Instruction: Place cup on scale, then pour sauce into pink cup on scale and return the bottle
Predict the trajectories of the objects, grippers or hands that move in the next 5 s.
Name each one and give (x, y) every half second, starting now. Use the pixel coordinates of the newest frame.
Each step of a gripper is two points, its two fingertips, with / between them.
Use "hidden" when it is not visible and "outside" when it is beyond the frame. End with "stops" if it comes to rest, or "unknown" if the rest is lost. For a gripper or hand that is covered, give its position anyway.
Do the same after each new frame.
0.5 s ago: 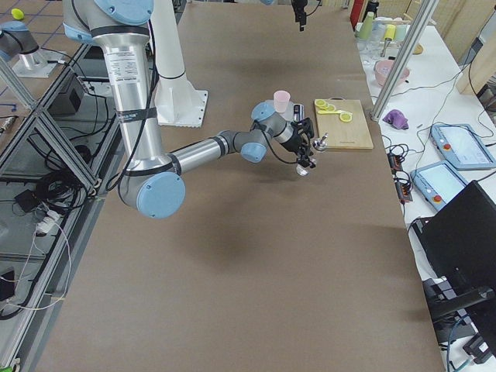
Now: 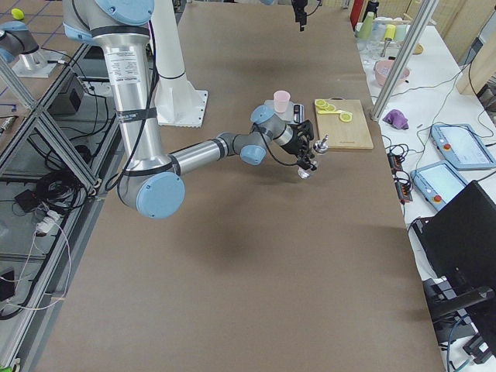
clear glass sauce bottle with metal spout: (312, 159) (311, 162) (309, 165) (309, 166) (308, 167) (308, 168) (306, 169) (303, 171) stops
robot's right gripper: (313, 159)/(315, 170) (311, 165)/(312, 175) (310, 165)/(312, 176) (310, 166)/(311, 176) (309, 166)/(311, 177) (308, 168)/(310, 178) (307, 170)/(308, 180) (305, 167)/(306, 182) (297, 168)/(298, 183) (285, 165)/(287, 181) (269, 157)/(271, 175)

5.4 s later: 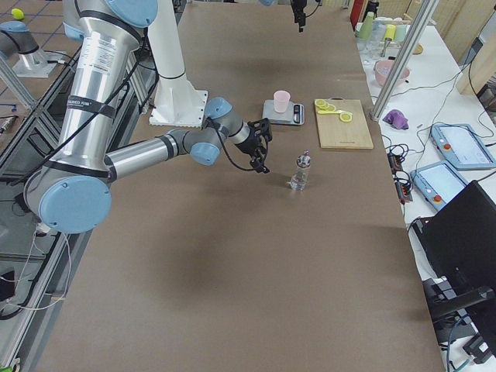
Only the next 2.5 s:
robot's left gripper: (296, 24)/(300, 33) (297, 24)/(301, 32) (304, 10)/(307, 18) outside outside outside
robot's right gripper: (269, 149)/(270, 168) (281, 157)/(286, 177) (282, 192)/(289, 214) (273, 242)/(280, 268) (271, 248)/(272, 276) (278, 233)/(278, 261)

